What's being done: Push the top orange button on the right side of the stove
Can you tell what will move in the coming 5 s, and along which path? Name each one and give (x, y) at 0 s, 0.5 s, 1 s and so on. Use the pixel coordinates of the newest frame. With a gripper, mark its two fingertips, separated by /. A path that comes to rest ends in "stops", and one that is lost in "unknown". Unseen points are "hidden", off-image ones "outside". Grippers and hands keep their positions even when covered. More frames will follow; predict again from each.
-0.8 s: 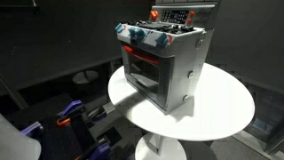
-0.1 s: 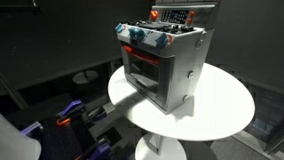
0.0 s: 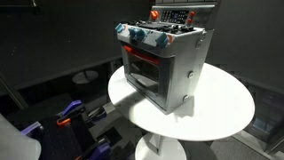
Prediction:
robot gripper: outside outside outside outside outside outside outside outside (185, 7)/(203, 8) (187, 9)/(204, 10) (188, 12)/(206, 13)

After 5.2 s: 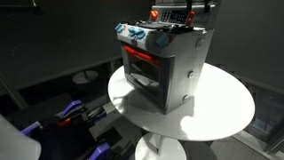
robot gripper: (189, 12)/(206, 13) (189, 12)/(206, 13) (189, 13)/(206, 14) (189, 13)/(206, 14) (189, 14)/(206, 15) (188, 14)/(205, 16) (187, 14)/(205, 16) (183, 13)/(201, 15) (177, 11)/(197, 12) outside outside

